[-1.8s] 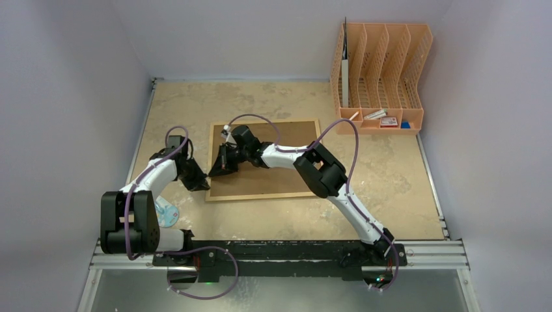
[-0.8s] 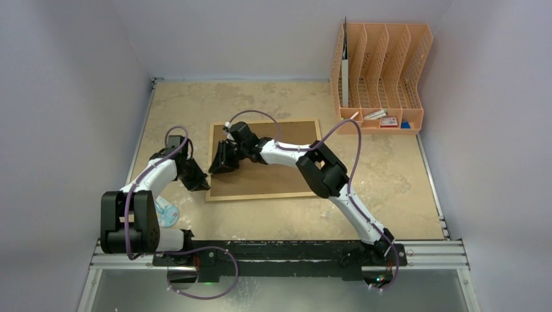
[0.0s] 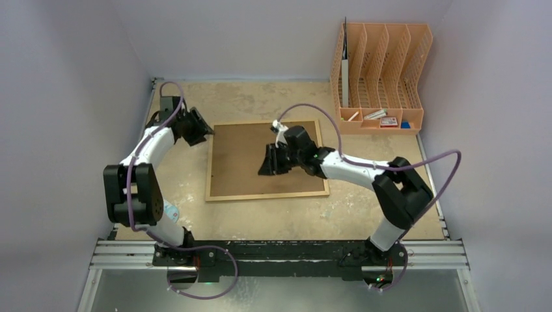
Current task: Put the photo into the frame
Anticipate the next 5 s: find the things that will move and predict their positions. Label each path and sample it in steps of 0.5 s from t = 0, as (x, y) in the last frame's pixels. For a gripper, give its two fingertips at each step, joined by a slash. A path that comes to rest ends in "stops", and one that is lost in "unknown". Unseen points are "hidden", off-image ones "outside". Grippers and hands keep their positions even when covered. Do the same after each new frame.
wooden picture frame: (266, 159) (266, 159) (265, 157) (260, 148) (261, 142) (266, 144) (271, 146) stops
robot's left gripper: (206, 138)/(214, 132) (214, 121)/(226, 116) (220, 119)/(231, 116) (212, 122)/(222, 119) (206, 141)/(216, 135) (210, 167)/(220, 161) (225, 186)/(234, 181) (224, 190)/(229, 187) stops
robot's right gripper: (258, 173)/(264, 172) (279, 203)/(285, 201) (278, 199)/(285, 198) (282, 179)/(288, 179) (288, 163)/(292, 164) (297, 152)/(302, 154) (274, 139)/(281, 141) (237, 164)/(238, 164) (230, 171)/(230, 171) stops

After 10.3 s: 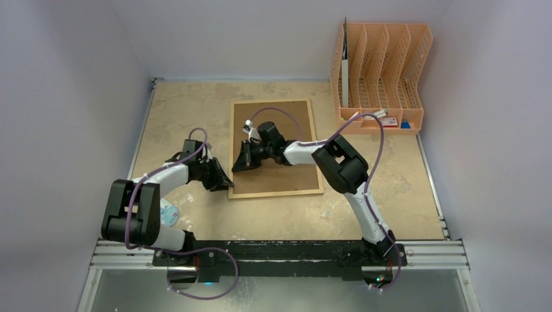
robot's left gripper: (229, 187)/(232, 184) (228, 187)/(232, 184) (226, 185)/(232, 181) (226, 168)/(234, 163) (231, 162)/(234, 159) (233, 165)/(236, 163) (233, 165)/(235, 163) (233, 165)/(235, 163) (228, 165)/(236, 161) (232, 141)/(239, 138) (234, 140)/(236, 139)
robot's right gripper: (233, 172)/(234, 172) (234, 172)/(235, 171) (242, 166)/(244, 166) (239, 142)/(240, 143) (233, 143)/(233, 143) (235, 143)/(235, 143) (237, 143)/(237, 143) (240, 145)/(240, 145) (242, 137)/(244, 138) (246, 127)/(248, 127) (247, 129)/(249, 130)

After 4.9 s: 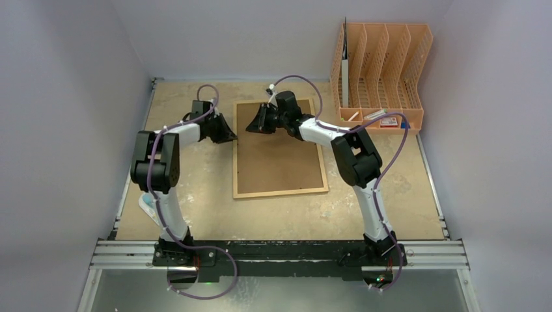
wooden picture frame: (277, 147) (281, 156) (279, 161) stops
robot's left gripper: (234, 139)/(236, 138) (237, 161)/(238, 160) (231, 174)/(236, 170) (233, 173)/(234, 172) (233, 173)/(233, 172) (233, 173)/(233, 172) (233, 173)/(233, 172) (233, 173)/(233, 172) (232, 173)/(233, 172) (225, 171)/(226, 169) (216, 126)/(223, 122)
robot's right gripper: (247, 129)/(249, 130) (246, 132)/(247, 132) (228, 151)/(230, 152) (228, 154)/(228, 154) (224, 148)/(225, 148) (225, 152)/(226, 152) (225, 152)/(226, 152) (228, 151)/(228, 151) (231, 151)/(232, 151) (236, 146)/(237, 146) (283, 125)/(291, 127)

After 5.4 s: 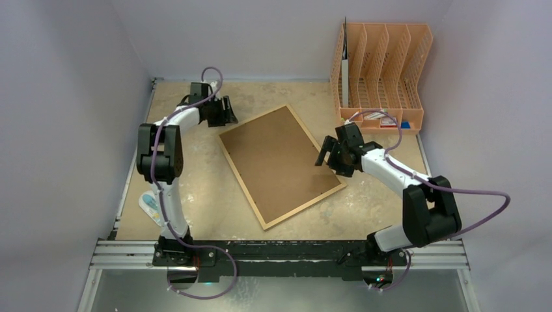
robot's left gripper: (226, 123)/(237, 121) (223, 123)/(236, 122) (225, 124)/(237, 123) (226, 132)/(234, 130) (206, 164)/(215, 161) (211, 186)/(221, 182) (210, 184)/(218, 181) (209, 179)/(214, 177) stops
robot's right gripper: (316, 164)/(335, 172) (319, 173)/(338, 182) (325, 182)/(344, 192) (320, 178)/(338, 186) (315, 148)/(330, 152) (308, 129)/(324, 134) (286, 127)/(296, 131) (218, 156)/(221, 157) (211, 167)/(213, 168) (214, 171)/(215, 171) (216, 169)/(216, 169)

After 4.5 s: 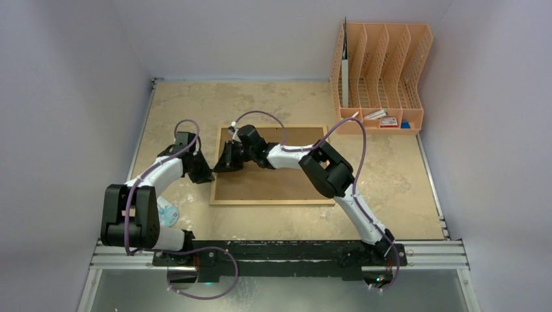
robot's left gripper: (211, 179)/(213, 178) (211, 179)/(213, 178) (211, 179)/(213, 178) (211, 179)/(213, 178) (211, 179)/(213, 178) (211, 179)/(213, 178) (211, 179)/(213, 178) (211, 179)/(214, 177) (212, 159)/(219, 155) (218, 154)/(221, 152) (220, 169)/(222, 167)
robot's right gripper: (214, 171)/(215, 171) (216, 169)/(217, 169) (220, 167)/(221, 168) (215, 167)/(216, 167) (215, 169)/(215, 169) (217, 169)/(217, 169) (219, 171)/(219, 171) (221, 161)/(224, 161) (221, 137)/(224, 138) (225, 141)/(227, 142) (223, 141)/(224, 142)

